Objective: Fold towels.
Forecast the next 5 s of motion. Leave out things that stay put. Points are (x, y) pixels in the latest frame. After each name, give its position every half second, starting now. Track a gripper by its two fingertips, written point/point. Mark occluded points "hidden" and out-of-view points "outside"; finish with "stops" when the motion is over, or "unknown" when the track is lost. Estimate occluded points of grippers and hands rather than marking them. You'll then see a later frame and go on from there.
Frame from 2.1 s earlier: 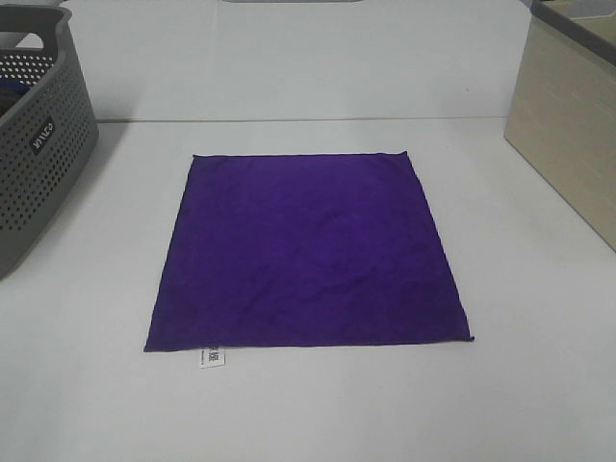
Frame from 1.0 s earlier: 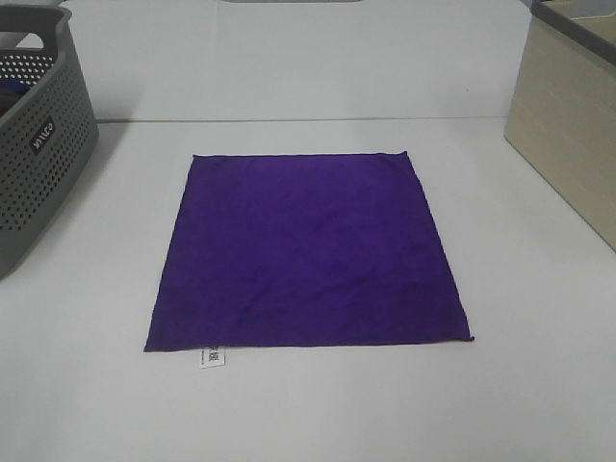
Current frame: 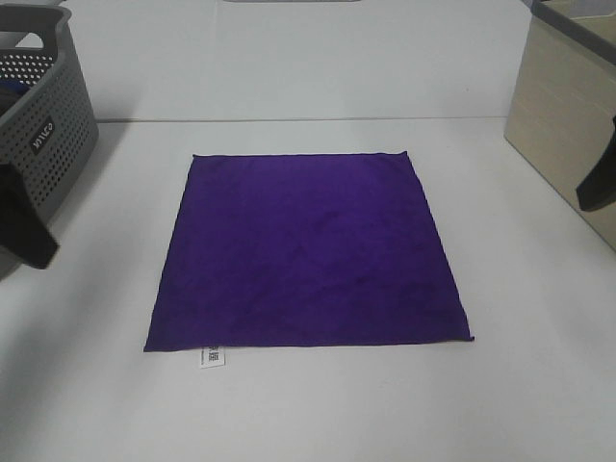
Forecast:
purple towel: (306, 254) (306, 254) (306, 254) (306, 254) (306, 254) (306, 254) (310, 253) (312, 253) (314, 253) (317, 253) (313, 237)
left gripper: (50, 263)/(0, 262) (128, 289)/(58, 293) (161, 301)/(97, 312) (175, 287)/(112, 307) (176, 285)/(112, 308) (203, 293)/(137, 317) (257, 285)/(191, 311) (262, 288)/(206, 308) (244, 300)/(214, 311) (230, 309)/(223, 314) (221, 271)/(215, 276)
right gripper: (579, 203)/(614, 231) (520, 236)/(576, 265) (486, 268)/(532, 301) (471, 270)/(512, 305) (465, 265)/(503, 303) (448, 265)/(487, 300) (397, 271)/(444, 293) (392, 279)/(433, 291) (406, 286)/(428, 292) (416, 292)/(423, 294) (413, 254)/(419, 257)

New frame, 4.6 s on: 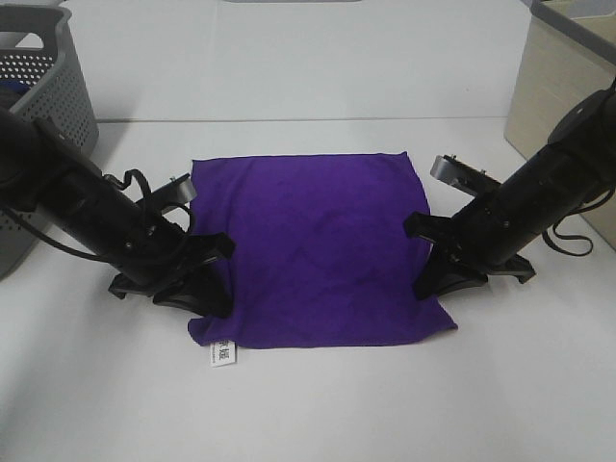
purple towel: (317, 253) (312, 232) (307, 183) (306, 167) (305, 166) (305, 176) (305, 176) (305, 176) (313, 177) (332, 178) (303, 171)
left gripper: (230, 309)/(223, 314) (219, 261)/(213, 267) (224, 164)/(218, 170) (229, 134)/(222, 140) (233, 131)/(225, 137) (242, 142)/(225, 143) (241, 145)/(213, 156) (239, 149)/(202, 168) (243, 161)/(208, 180) (255, 186)/(242, 192) (240, 150)/(234, 156)
right gripper: (416, 293)/(423, 295) (412, 244)/(418, 248) (406, 144)/(412, 148) (403, 124)/(410, 128) (400, 135)/(410, 139) (393, 147)/(421, 153) (409, 156)/(450, 160) (425, 164)/(480, 167) (435, 170)/(499, 171) (437, 170)/(502, 171) (446, 132)/(513, 133)

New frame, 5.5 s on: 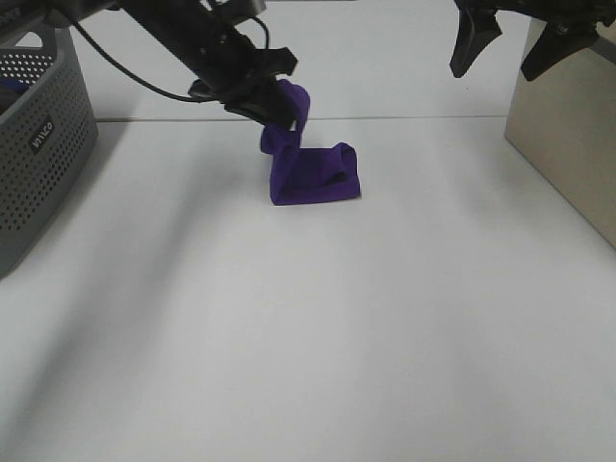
purple towel: (307, 161) (336, 176) (343, 177) (344, 177) (344, 177) (344, 177) (344, 177) (348, 174) (350, 176) stops
left gripper: (294, 118)/(287, 124) (372, 117)/(331, 130) (334, 97)/(287, 104) outside outside outside outside outside outside outside outside
right gripper: (456, 76)/(528, 79) (454, 60)/(527, 66) (457, 51)/(529, 57) (404, 90)/(466, 89) (342, 137)/(394, 127) (341, 156)/(371, 152) (341, 175)/(348, 176) (350, 155)/(357, 156) (362, 154)/(368, 155) (400, 143)/(413, 143) (404, 133)/(431, 132)

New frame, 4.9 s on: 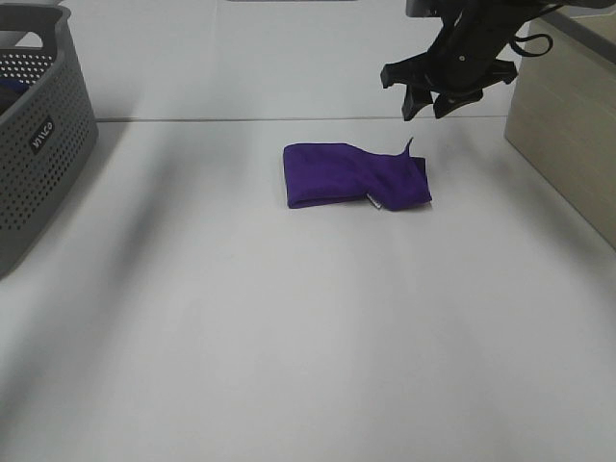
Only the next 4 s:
right gripper: (407, 119)/(438, 117) (396, 169)/(414, 169) (419, 170)/(425, 171) (452, 84)/(500, 80) (481, 10)/(565, 1) outside outside outside outside

